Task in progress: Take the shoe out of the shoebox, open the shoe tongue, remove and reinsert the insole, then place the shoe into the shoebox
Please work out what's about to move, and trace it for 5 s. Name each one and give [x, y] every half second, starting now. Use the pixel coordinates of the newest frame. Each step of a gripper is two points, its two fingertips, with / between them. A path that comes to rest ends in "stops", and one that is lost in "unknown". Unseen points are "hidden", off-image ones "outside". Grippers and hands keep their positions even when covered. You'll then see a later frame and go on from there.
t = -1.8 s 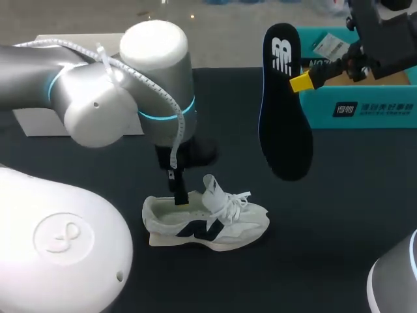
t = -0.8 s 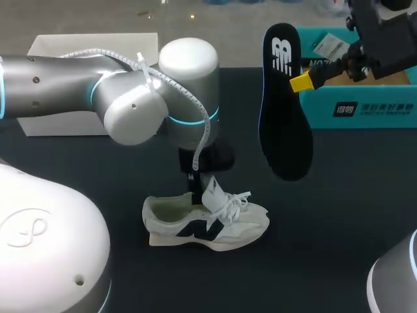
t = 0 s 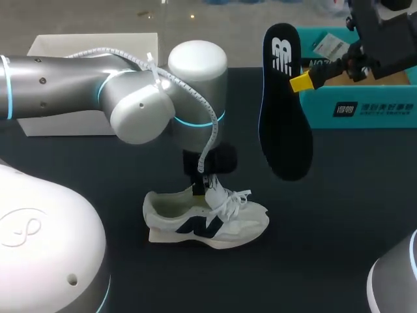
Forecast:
white sneaker: [206, 217] [197, 214] [188, 210] [182, 207] [189, 206] [195, 204] [202, 203] [206, 206] [203, 206] [203, 202] [207, 202]
robot's left gripper: [198, 195]/[198, 197] [185, 182]/[184, 184] [181, 188]/[180, 189] [179, 185]/[177, 185] [184, 175]/[182, 174] [196, 176]/[194, 176] [211, 183]/[209, 182] [214, 186]/[212, 185] [205, 187]/[204, 186] [208, 183]/[206, 182] [221, 188]/[206, 183]

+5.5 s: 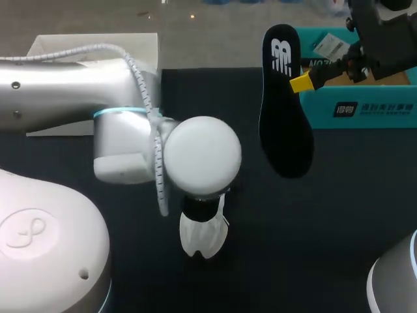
black and blue insole: [284, 104] [284, 104] [284, 104] [284, 104] [285, 101] [272, 85] [258, 68] [241, 49] [225, 46] [219, 52] [211, 47]
robot's left gripper: [225, 187]/[189, 180] [211, 166]/[176, 165] [191, 146]/[155, 151] [182, 141]/[151, 147] [175, 110]/[151, 129] [169, 82]/[160, 111] [160, 75]/[162, 104] [173, 58]/[180, 85] [200, 55]/[207, 76] [213, 63]/[214, 67] [206, 56]/[207, 57]
robot's right gripper: [293, 87]/[293, 87] [293, 87]/[293, 87] [293, 87]/[293, 87] [293, 87]/[293, 87] [295, 82]/[296, 82] [278, 47]/[278, 47] [271, 27]/[271, 27] [253, 31]/[253, 31] [235, 26]/[235, 27] [227, 30]/[228, 33] [251, 33]/[259, 57]

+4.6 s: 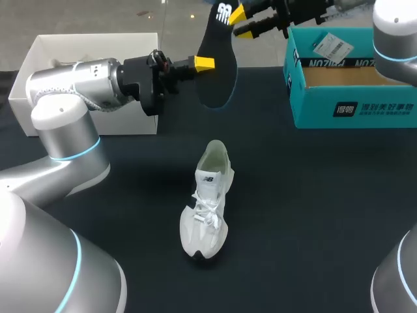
black and blue insole: [218, 53] [208, 45] [199, 37] [192, 35] [190, 37] [191, 42] [190, 47] [191, 52] [194, 58] [200, 61] [207, 61]
robot's left gripper: [214, 64]/[215, 66] [201, 50]/[202, 52] [194, 36]/[194, 38] [187, 34]/[187, 37] [184, 33]/[184, 36] [186, 36]/[186, 38] [186, 35]/[185, 35] [187, 32]/[185, 31] [189, 42]/[189, 40] [194, 46]/[193, 44] [205, 42]/[204, 40]
robot's right gripper: [229, 24]/[233, 33] [261, 34]/[270, 60] [271, 38]/[280, 65] [269, 43]/[279, 68] [267, 48]/[278, 73] [266, 50]/[277, 76] [266, 52]/[278, 79] [264, 55]/[276, 81] [266, 52]/[279, 77] [265, 30]/[286, 49] [253, 23]/[280, 36]

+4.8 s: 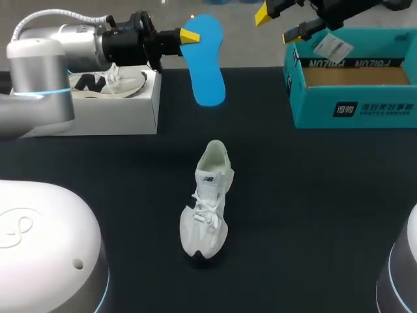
black and blue insole: [205, 60] [210, 62] [216, 63] [219, 66] [217, 70] [218, 71] [218, 72] [214, 71] [209, 70] [208, 69] [206, 67]
robot's left gripper: [200, 42]/[199, 40] [208, 45]/[207, 43] [210, 47]/[210, 45] [213, 48]/[213, 46] [214, 54]/[213, 51] [216, 56]/[215, 53] [215, 58]/[215, 55] [210, 55]/[209, 52] [206, 54]/[206, 52] [204, 50]/[204, 48] [202, 49]/[201, 46]
robot's right gripper: [257, 23]/[282, 38] [252, 15]/[282, 25] [230, 30]/[267, 40] [188, 41]/[230, 42] [193, 44]/[236, 44] [189, 53]/[232, 57] [190, 53]/[233, 57] [189, 48]/[231, 55] [219, 47]/[258, 60] [236, 47]/[265, 66] [249, 55]/[268, 79]

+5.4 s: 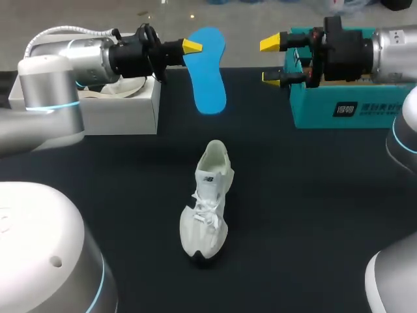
black and blue insole: [206, 70] [207, 70] [207, 60] [205, 46] [202, 27] [207, 19] [208, 18] [211, 24] [215, 32] [219, 37] [223, 32]
robot's left gripper: [202, 52]/[202, 50] [204, 52]/[203, 50] [203, 41]/[203, 39] [203, 40]/[202, 40] [198, 16]/[197, 17] [203, 21]/[202, 23] [205, 19]/[205, 22] [207, 25]/[207, 28] [207, 29]/[207, 31] [212, 52]/[212, 54] [217, 45]/[218, 47]
robot's right gripper: [260, 48]/[262, 75] [257, 53]/[253, 78] [258, 49]/[254, 75] [258, 49]/[254, 75] [259, 49]/[254, 75] [258, 49]/[254, 75] [258, 49]/[254, 75] [258, 49]/[254, 75] [258, 49]/[254, 75] [258, 38]/[257, 61] [240, 38]/[244, 51]

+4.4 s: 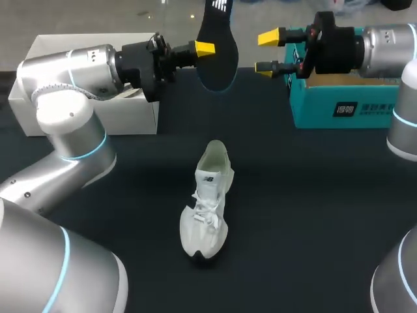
black and blue insole: [218, 38] [222, 33] [227, 28] [231, 32] [233, 34] [238, 38] [238, 41] [242, 46] [246, 55] [251, 65] [248, 68]
robot's left gripper: [214, 50]/[215, 52] [215, 46]/[215, 47] [223, 41]/[223, 43] [229, 42]/[229, 43] [217, 43]/[220, 55] [163, 69]/[163, 98] [133, 69]/[130, 92] [144, 72]/[138, 93] stops
robot's right gripper: [258, 42]/[255, 65] [244, 41]/[247, 54] [233, 42]/[237, 52] [232, 45]/[234, 50] [235, 45]/[235, 47] [239, 52]/[240, 53] [240, 54]/[240, 55] [243, 61]/[243, 62] [244, 62]/[244, 63] [253, 86]/[253, 86] [248, 88]/[248, 88]

